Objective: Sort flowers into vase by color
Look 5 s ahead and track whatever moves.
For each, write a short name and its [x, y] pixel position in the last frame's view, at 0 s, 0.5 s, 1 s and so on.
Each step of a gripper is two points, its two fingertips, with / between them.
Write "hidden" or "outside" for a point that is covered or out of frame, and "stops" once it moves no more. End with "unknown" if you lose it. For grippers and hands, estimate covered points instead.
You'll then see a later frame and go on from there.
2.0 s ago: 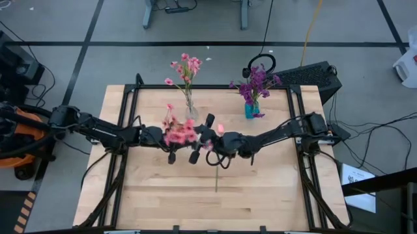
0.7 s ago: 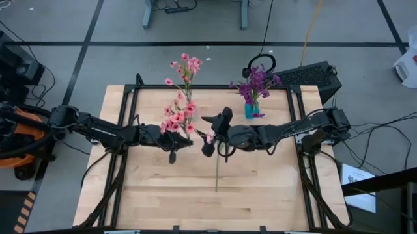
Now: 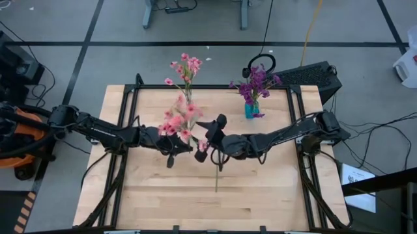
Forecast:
pink blossom sprig: [182, 125] [185, 127] [185, 128] [186, 128] [187, 126] [187, 125] [190, 117] [191, 107] [189, 100] [190, 95] [192, 89]
robot's left gripper: [193, 149]/[193, 150] [192, 150]/[192, 151] [192, 150]/[192, 151] [192, 151]/[192, 152] [192, 151]/[192, 152] [193, 148]/[192, 149] [190, 134]/[192, 142] [184, 114]/[188, 121] [182, 110]/[186, 117] [185, 108]/[188, 115] [187, 106]/[190, 113]
robot's right gripper: [189, 134]/[196, 123] [192, 145]/[202, 131] [188, 143]/[199, 125] [183, 140]/[191, 121] [185, 132]/[189, 124] [187, 127]/[187, 127] [190, 119]/[190, 119] [193, 106]/[193, 106] [189, 97]/[189, 97] [193, 91]/[193, 91] [194, 87]/[194, 87]

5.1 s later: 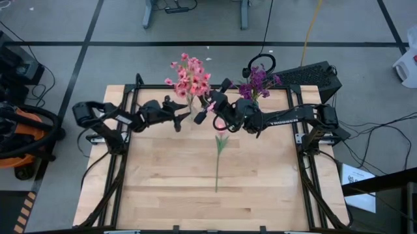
pink blossom sprig: [192, 88] [192, 85] [191, 82] [190, 81] [189, 81] [187, 83] [185, 85] [184, 87] [185, 90] [185, 93] [185, 96]
robot's left gripper: [188, 106]/[191, 113] [189, 106]/[192, 113] [189, 106]/[192, 113] [189, 106]/[192, 113] [189, 107]/[192, 113] [189, 107]/[192, 113] [189, 107]/[191, 114] [189, 107]/[191, 114] [188, 107]/[191, 114] [184, 107]/[187, 114] [180, 108]/[182, 116]
robot's right gripper: [194, 86]/[194, 86] [193, 85]/[193, 85] [194, 83]/[194, 83] [194, 82]/[194, 82] [193, 82]/[193, 82] [191, 85]/[191, 84] [190, 87]/[191, 85] [188, 93]/[193, 88] [191, 94]/[200, 86] [198, 96]/[206, 86] [207, 103]/[214, 92]

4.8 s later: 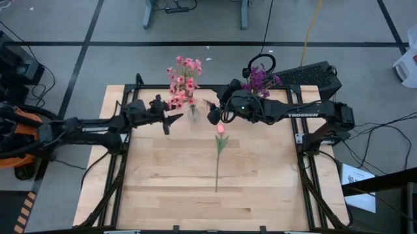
robot's left gripper: [181, 107]/[183, 115] [179, 105]/[182, 114] [185, 99]/[188, 105] [190, 101]/[191, 101] [189, 101]/[193, 107] [175, 95]/[186, 108] [167, 106]/[176, 120] [170, 119]/[177, 133] [171, 130]/[176, 144] stops
robot's right gripper: [204, 99]/[211, 89] [218, 113]/[225, 101] [221, 132]/[229, 120] [220, 136]/[228, 124] [218, 148]/[226, 136] [216, 157]/[223, 147] [215, 163]/[223, 154] [216, 164]/[225, 158] [215, 159]/[224, 155] [219, 157]/[220, 156] [217, 157]/[217, 157]

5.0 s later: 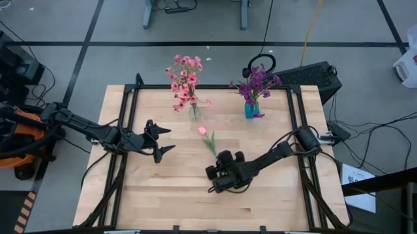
pink tulip: [215, 154] [200, 154] [186, 154] [175, 152] [170, 148] [170, 147] [168, 142] [162, 133] [156, 124] [146, 106] [151, 100]
robot's left gripper: [171, 131]/[176, 146] [175, 137]/[177, 152] [179, 140]/[178, 157] [180, 136]/[178, 155] [179, 140]/[177, 154] [179, 143]/[178, 151] [178, 149]/[178, 149] [176, 146]/[176, 146] [163, 126]/[163, 126] [152, 104]/[152, 105] [158, 100]/[158, 101]
robot's right gripper: [217, 157]/[217, 157] [206, 161]/[206, 161] [198, 162]/[198, 162] [185, 157]/[185, 157] [181, 152]/[181, 152] [181, 151]/[181, 151] [181, 149]/[181, 149] [185, 145]/[189, 140] [198, 150]/[207, 141] [191, 157]/[198, 148] [188, 137]/[197, 131]

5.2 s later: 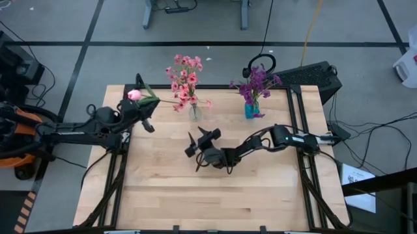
pink tulip: [154, 99] [157, 98] [159, 98] [163, 96] [166, 96] [170, 96] [177, 98] [180, 98] [182, 98] stops
robot's left gripper: [160, 99]/[160, 100] [163, 99]/[164, 99] [162, 97]/[163, 97] [166, 95]/[166, 95] [169, 95]/[169, 96] [172, 96]/[172, 96] [179, 96]/[179, 97] [180, 96]/[181, 97] [173, 91]/[177, 100] [177, 91]/[181, 100] [183, 93]/[185, 96]
robot's right gripper: [189, 133]/[197, 127] [191, 116]/[200, 111] [190, 108]/[198, 103] [188, 106]/[196, 101] stops

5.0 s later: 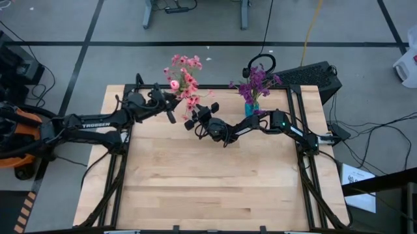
robot's left gripper: [183, 93]/[185, 96] [186, 97]/[186, 97] [185, 97]/[187, 100] [173, 96]/[178, 106] [163, 101]/[167, 110] [168, 115]/[170, 125] [170, 127]/[170, 132] [173, 130]/[173, 131] [173, 134]/[173, 134] stops
robot's right gripper: [190, 105]/[193, 103] [190, 105]/[193, 103] [190, 105]/[193, 103] [190, 105]/[193, 103] [188, 110]/[197, 104] [190, 122]/[201, 115] [201, 146]/[203, 139] [227, 150]/[227, 150] [241, 153]/[241, 153] stops

